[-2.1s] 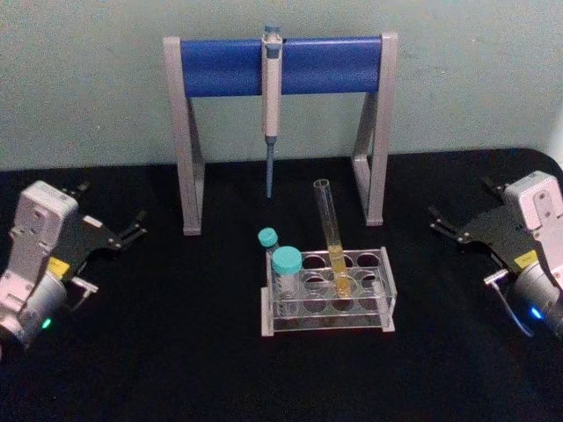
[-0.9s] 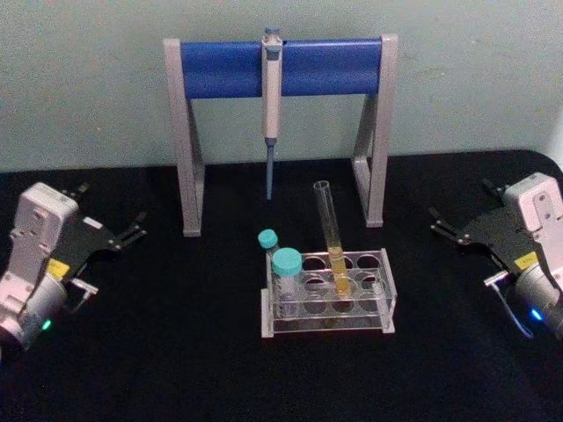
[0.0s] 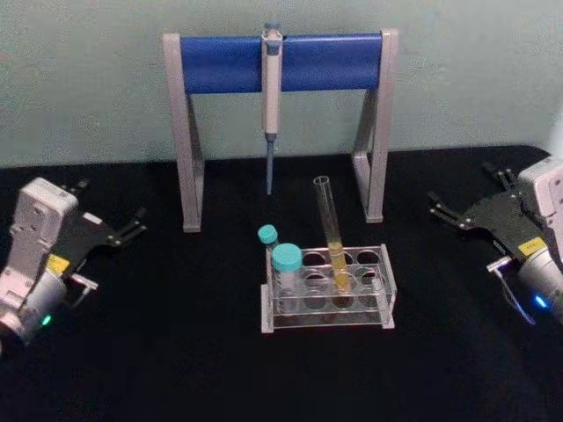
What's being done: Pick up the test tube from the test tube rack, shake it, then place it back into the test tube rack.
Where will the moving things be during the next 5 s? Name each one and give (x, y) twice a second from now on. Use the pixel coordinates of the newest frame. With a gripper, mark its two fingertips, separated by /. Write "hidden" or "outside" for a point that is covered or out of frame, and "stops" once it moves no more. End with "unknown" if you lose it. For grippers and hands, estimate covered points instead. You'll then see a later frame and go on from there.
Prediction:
glass test tube with yellow liquid: (333, 243) (333, 243) (333, 243) (333, 243) (333, 243) (333, 243) (333, 243) (334, 242) (335, 241) (339, 233) (363, 176)
robot's right gripper: (437, 205)/(488, 177) (401, 202)/(448, 167) (350, 230)/(389, 190) (325, 226)/(362, 189) (313, 232)/(349, 196) (313, 232)/(350, 197) (314, 231)/(349, 198) (321, 223)/(341, 204) (328, 218)/(337, 210) (331, 213)/(340, 205) (369, 144)/(378, 137)

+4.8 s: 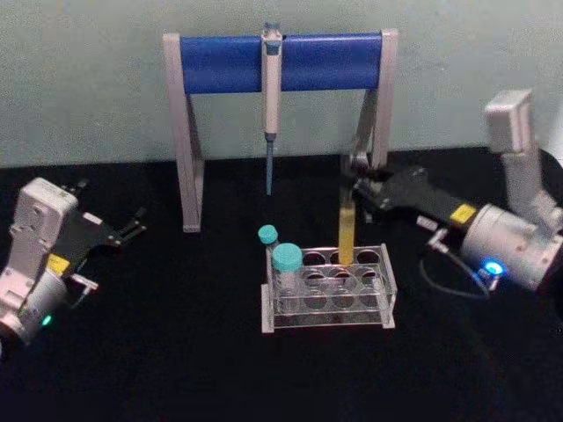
glass test tube with yellow liquid: (347, 208) (387, 128) (389, 127) (383, 153) (415, 161) (390, 143) (389, 129) (426, 121) (391, 112) (413, 175) (410, 143)
robot's right gripper: (347, 183)/(356, 176) (396, 110)/(406, 103) (396, 110)/(406, 103) (386, 142)/(393, 132) (425, 140)/(434, 129) (401, 90)/(412, 83) (401, 137)/(406, 128) (437, 122)/(447, 111) (399, 94)/(409, 86) (413, 158)/(421, 148) (431, 102)/(443, 94)

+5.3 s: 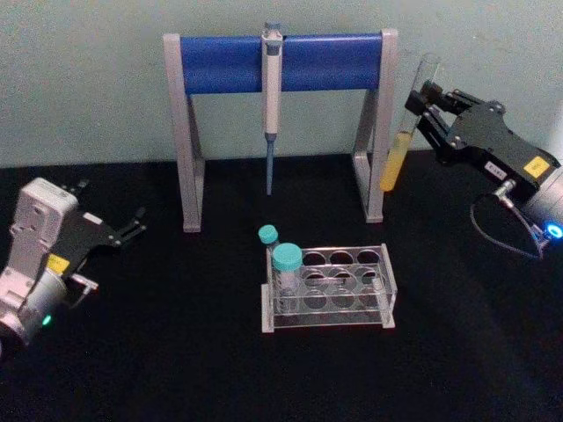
glass test tube with yellow liquid: (408, 123) (399, 132) (394, 135) (389, 139) (386, 146) (377, 168) (358, 200) (351, 212) (346, 220) (341, 229) (340, 234)
robot's right gripper: (416, 105)/(426, 98) (405, 115)/(414, 107) (401, 117)/(410, 110) (396, 121)/(405, 113) (393, 126)/(402, 118) (383, 145)/(391, 137) (360, 181)/(368, 172) (349, 191)/(357, 182) (342, 202)/(350, 193) (338, 213)/(345, 204) (338, 219)/(345, 210)

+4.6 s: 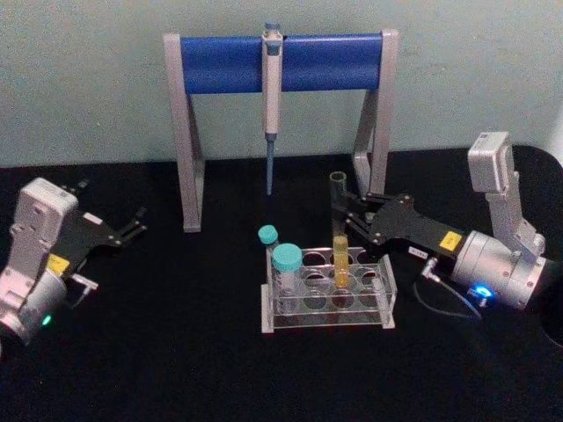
robot's right gripper: (338, 214)/(345, 206) (338, 220)/(345, 211) (337, 222)/(344, 213) (331, 226)/(347, 207) (325, 234)/(355, 199) (325, 235)/(356, 199) (345, 193)/(382, 161) (410, 183)/(462, 164) (414, 223)/(464, 204) stops

